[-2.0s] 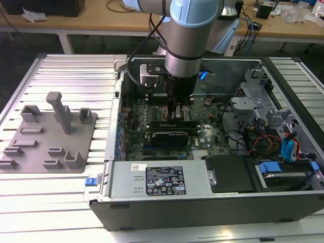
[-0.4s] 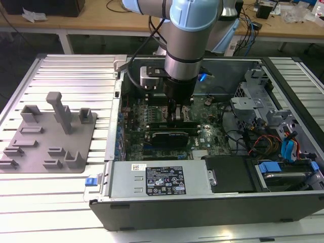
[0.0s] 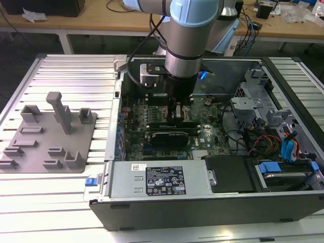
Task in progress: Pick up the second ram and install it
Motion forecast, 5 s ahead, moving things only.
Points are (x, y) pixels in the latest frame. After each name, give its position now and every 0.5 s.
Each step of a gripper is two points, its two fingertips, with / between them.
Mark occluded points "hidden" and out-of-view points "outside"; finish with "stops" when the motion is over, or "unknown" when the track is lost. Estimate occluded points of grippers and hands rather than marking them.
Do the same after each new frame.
gripper: (169, 127)/(169, 131) (169, 122)/(170, 126) (174, 122)/(175, 125) (175, 123)/(175, 124) (177, 124)/(177, 124) (177, 124)/(177, 124) (177, 124)/(177, 124) (177, 124)/(177, 124) (182, 124)/(182, 124) (190, 124)/(190, 124) (193, 125)/(193, 125)

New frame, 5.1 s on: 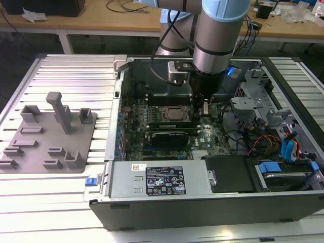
gripper: (193, 125)/(193, 125) (193, 126)/(193, 126) (192, 127)/(192, 127) (192, 127)/(192, 127) (192, 128)/(192, 128) (193, 125)/(193, 125) (193, 123)/(193, 123) (191, 123)/(191, 123) (184, 123)/(184, 123) (178, 124)/(178, 124) (171, 124)/(171, 124)

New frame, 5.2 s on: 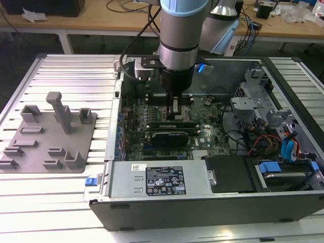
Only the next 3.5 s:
gripper: (169, 124)/(169, 124) (167, 124)/(167, 124) (165, 126)/(165, 126) (164, 128)/(164, 128) (163, 129)/(163, 129) (164, 125)/(164, 125) (166, 124)/(166, 124) (175, 123)/(175, 123)

